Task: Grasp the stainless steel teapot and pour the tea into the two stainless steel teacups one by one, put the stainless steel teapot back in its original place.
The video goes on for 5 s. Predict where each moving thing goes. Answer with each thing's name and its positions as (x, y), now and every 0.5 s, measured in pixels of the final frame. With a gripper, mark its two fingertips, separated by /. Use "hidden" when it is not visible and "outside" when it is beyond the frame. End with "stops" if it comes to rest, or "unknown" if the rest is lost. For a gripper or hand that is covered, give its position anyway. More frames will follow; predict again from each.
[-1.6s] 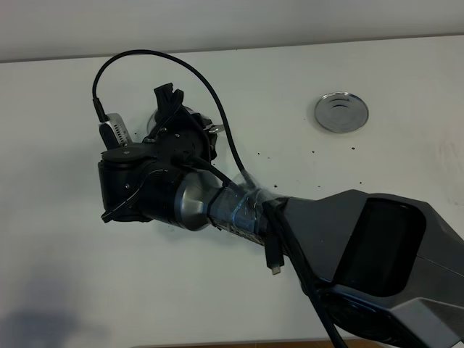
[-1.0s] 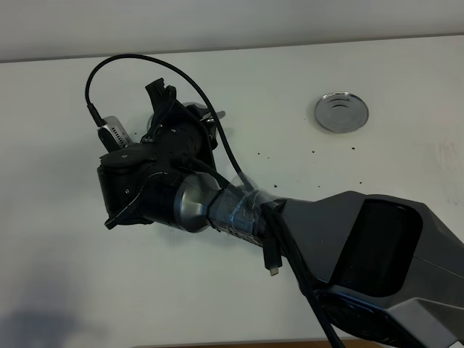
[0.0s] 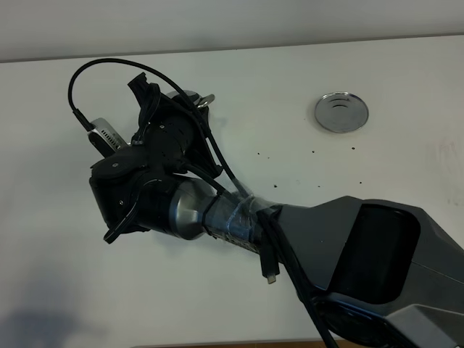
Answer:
stainless steel teapot: (170, 123) (169, 119) (167, 115) (165, 111) (163, 106) (171, 110) (173, 123) (167, 129) (171, 142) (175, 156) (177, 142)
black robot gripper: (195, 99)/(202, 109) (193, 94)/(200, 104) (191, 89)/(199, 99) (189, 86)/(197, 96) (187, 80)/(195, 91) (195, 85)/(202, 95) (198, 103)/(203, 115) (196, 122)/(198, 132) (200, 147)/(204, 149) (203, 172)/(210, 166) (207, 164)/(215, 156)

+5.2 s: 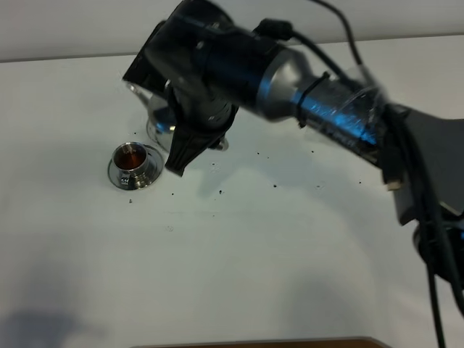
stainless steel teapot: (179, 121) (265, 74) (331, 54) (346, 82) (348, 86) (349, 89) (347, 93) stops
black robot gripper: (210, 146)/(219, 137) (288, 101)/(298, 94) (347, 83)/(358, 76) (359, 112)/(370, 105) (361, 116)/(372, 109) (362, 118)/(372, 112) (359, 121)/(370, 114) (359, 121)/(372, 114) (362, 129)/(380, 116) outside outside

